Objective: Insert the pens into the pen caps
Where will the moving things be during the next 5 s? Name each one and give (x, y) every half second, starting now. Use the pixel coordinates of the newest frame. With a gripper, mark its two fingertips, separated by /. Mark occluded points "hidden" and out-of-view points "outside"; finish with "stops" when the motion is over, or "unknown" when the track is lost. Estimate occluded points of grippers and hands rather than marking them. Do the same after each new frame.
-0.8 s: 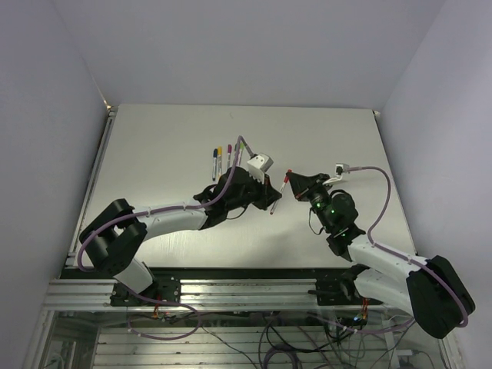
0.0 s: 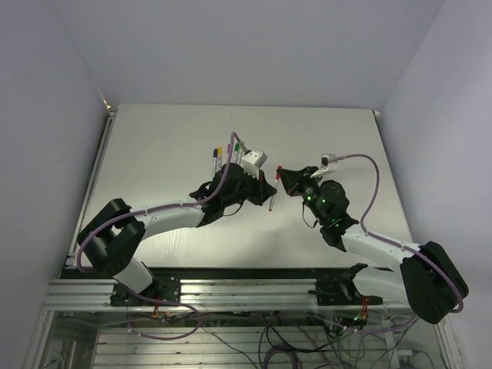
white marker pen with red cap: (274, 188) (271, 188) (268, 179) (265, 167) hidden hidden hidden (246, 157) stops
robot's left gripper: (275, 189)/(275, 189) (271, 188)/(271, 188) (270, 180)/(270, 180) (265, 169)/(265, 169) (257, 157)/(257, 157) (248, 159)/(248, 159) (245, 157)/(247, 158) (245, 155)/(250, 156) (238, 141)/(244, 141) (199, 153)/(205, 152) (175, 158)/(181, 156)
robot's right gripper: (279, 171)/(280, 171) (273, 172)/(274, 172) (272, 161)/(274, 161) (286, 155)/(293, 155) (295, 172)/(303, 173) (296, 177)/(303, 179) (295, 178)/(301, 180) (294, 179)/(300, 180) (313, 176)/(319, 178) (357, 182)/(362, 187) (365, 186)/(375, 196)

